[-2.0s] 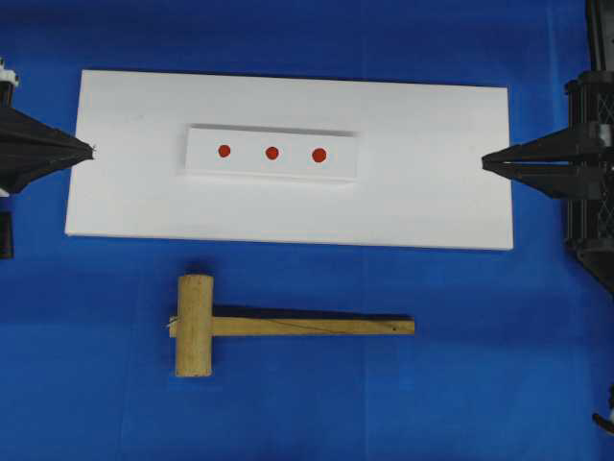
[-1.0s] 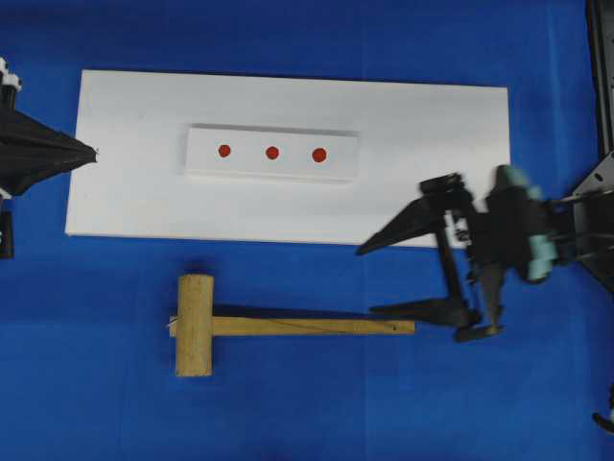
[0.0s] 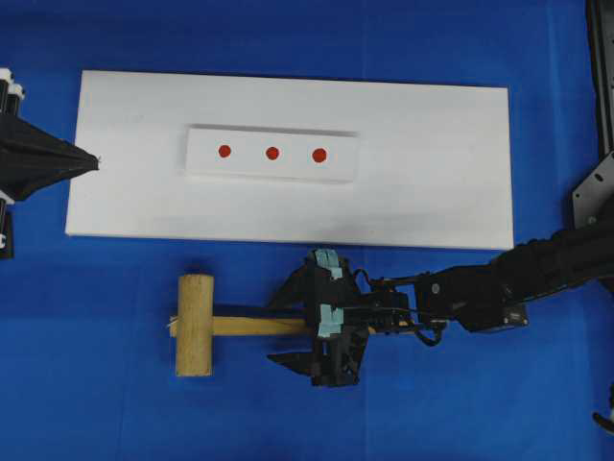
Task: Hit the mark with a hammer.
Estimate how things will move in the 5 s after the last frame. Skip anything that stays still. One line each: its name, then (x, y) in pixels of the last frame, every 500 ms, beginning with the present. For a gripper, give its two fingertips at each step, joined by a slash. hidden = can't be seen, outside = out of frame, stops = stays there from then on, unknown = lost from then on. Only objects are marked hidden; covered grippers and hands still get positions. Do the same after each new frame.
wooden mallet: (292, 326) (293, 327) (296, 310) (300, 293) (311, 206) (323, 141) (309, 126) (304, 130) stops
left gripper: (100, 160)/(100, 167) (100, 160)/(100, 167) (99, 161)/(99, 168) (99, 162)/(99, 169) (99, 162)/(99, 169) (99, 162)/(99, 169) (99, 162)/(99, 169) (99, 162)/(99, 169) (100, 129)/(96, 174) (117, 102)/(115, 154) (177, 94)/(182, 145)
right gripper: (266, 307)/(267, 357) (264, 315)/(265, 338) (273, 297)/(275, 321) (281, 279)/(285, 304) (282, 197)/(282, 216) (287, 127)/(287, 150) (274, 113)/(277, 137) (265, 117)/(273, 143) stops

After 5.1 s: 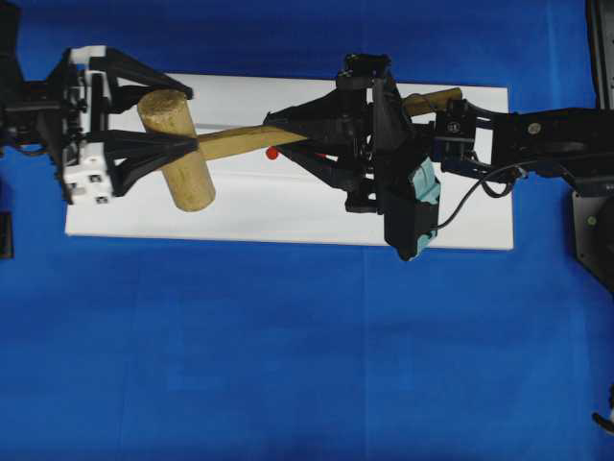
wooden mallet: (303, 132) (303, 131) (297, 143) (295, 143) (293, 148) (292, 162) (290, 159) (293, 160) (301, 164) (310, 168) (314, 162)
left gripper: (193, 93)/(199, 144) (200, 108)/(202, 142) (199, 111)/(202, 146) (199, 115)/(201, 156) (199, 123)/(201, 168) (199, 134)/(199, 180) (196, 132)/(196, 179) (182, 132)/(182, 181) (149, 131)/(147, 185) (116, 130)/(113, 190) (97, 130)/(93, 192)
right gripper: (263, 120)/(274, 146) (264, 119)/(274, 146) (267, 117)/(274, 162) (281, 120)/(286, 173) (289, 125)/(293, 184) (279, 139)/(282, 187) (276, 146)/(277, 176) (281, 152)/(281, 169) (293, 156)/(293, 172) (305, 160)/(304, 176) (313, 155)/(311, 170)

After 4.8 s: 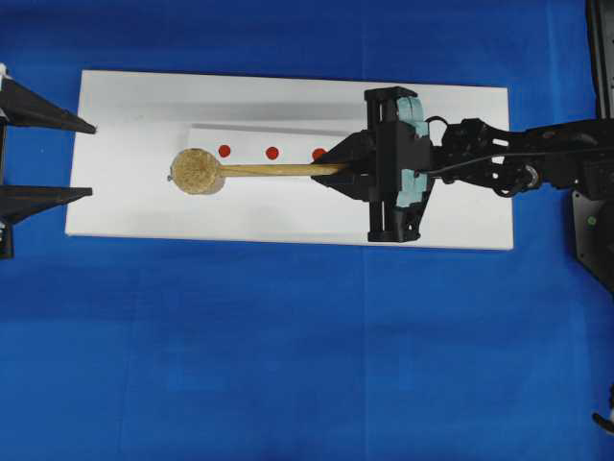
wooden mallet: (315, 170) (314, 151) (313, 132) (317, 148) (350, 132) (369, 132) (379, 155) (413, 140) (430, 138) (418, 160) (422, 160)
right gripper: (312, 162)/(311, 178) (314, 144)/(312, 159) (317, 126)/(313, 141) (320, 142)/(315, 158) (350, 126)/(344, 143) (370, 126)/(363, 143) (380, 149)/(373, 166) (416, 134)/(405, 152) (433, 132)/(422, 150) (419, 153)/(411, 170) (421, 153)/(412, 171)

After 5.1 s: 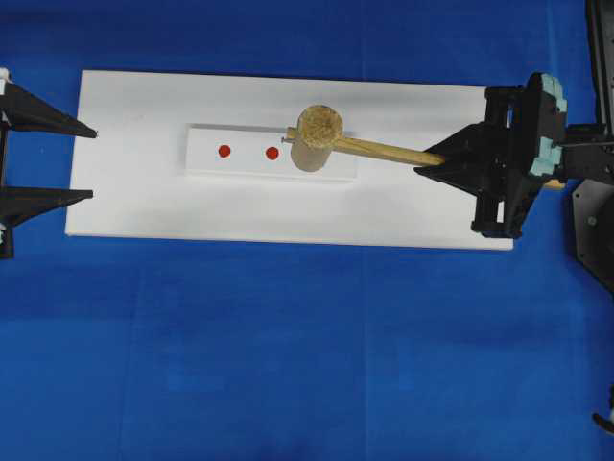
wooden mallet: (424, 158) (365, 166) (345, 169) (325, 173) (312, 178) (309, 186) (306, 193) (307, 186) (308, 187) (310, 196) (311, 199)
left gripper: (97, 134)/(93, 194) (97, 134)/(93, 194) (143, 134)/(141, 194) (188, 134)/(190, 194) (213, 136)/(219, 194) (209, 141)/(221, 195) (206, 147)/(224, 196) (218, 176)/(227, 189) (224, 186)/(229, 190) (229, 191)/(234, 196) (232, 192)/(236, 197)
right gripper: (423, 152)/(413, 170) (366, 159)/(359, 177) (345, 163)/(340, 180) (325, 166)/(320, 183) (312, 166)/(308, 189) (310, 161)/(307, 199) (308, 157)/(305, 210) (305, 161)/(306, 218) (301, 168)/(305, 224) (297, 183)/(300, 216) (295, 189)/(298, 210)

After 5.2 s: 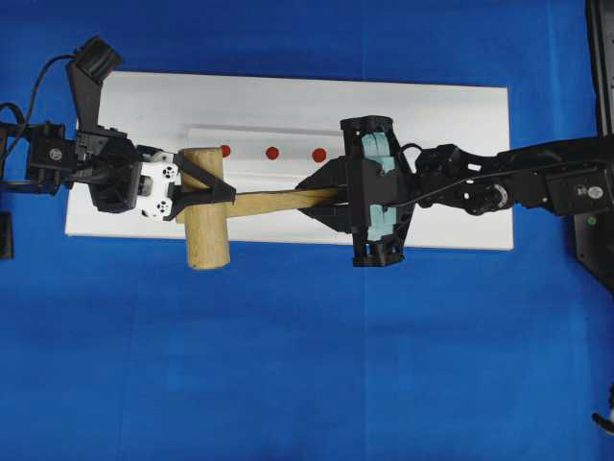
wooden mallet: (311, 198) (323, 198) (376, 191) (368, 215) (327, 290) (308, 316) (304, 322) stops
left gripper: (232, 191)/(236, 196) (224, 191)/(225, 197) (179, 190)/(178, 197) (154, 173)/(167, 197) (156, 150)/(164, 196) (158, 145)/(162, 198) (157, 144)/(161, 197) (156, 137)/(162, 189) (156, 137)/(162, 189) (153, 135)/(158, 188) (136, 129)/(139, 184)
right gripper: (295, 188)/(297, 209) (309, 188)/(311, 209) (357, 182)/(357, 204) (350, 205)/(348, 227) (318, 279)/(316, 301) (297, 306)/(295, 328) (294, 312)/(294, 332) (294, 313)/(294, 333) (289, 314)/(289, 334) (296, 290)/(299, 344) (313, 242)/(314, 298)

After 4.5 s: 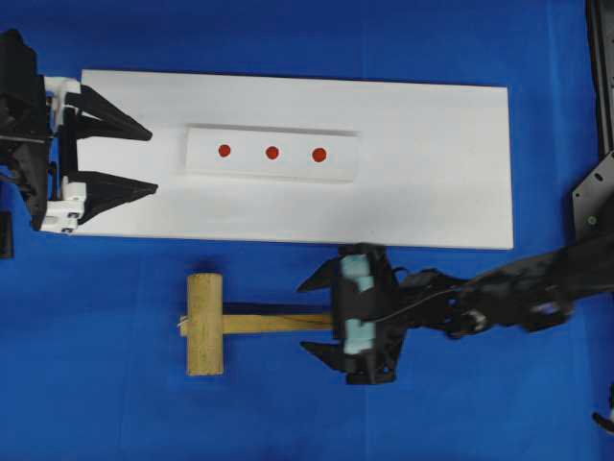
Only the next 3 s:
left gripper: (153, 135)/(158, 188) (136, 129)/(139, 183) (121, 126)/(123, 181) (91, 118)/(91, 179) (58, 118)/(56, 183) (52, 134)/(49, 195) (56, 143)/(52, 203)
right gripper: (296, 290)/(299, 344) (313, 241)/(314, 298) (347, 166)/(343, 224) (421, 124)/(419, 188) (481, 123)/(479, 186) (498, 124)/(492, 183) (501, 125)/(494, 182)

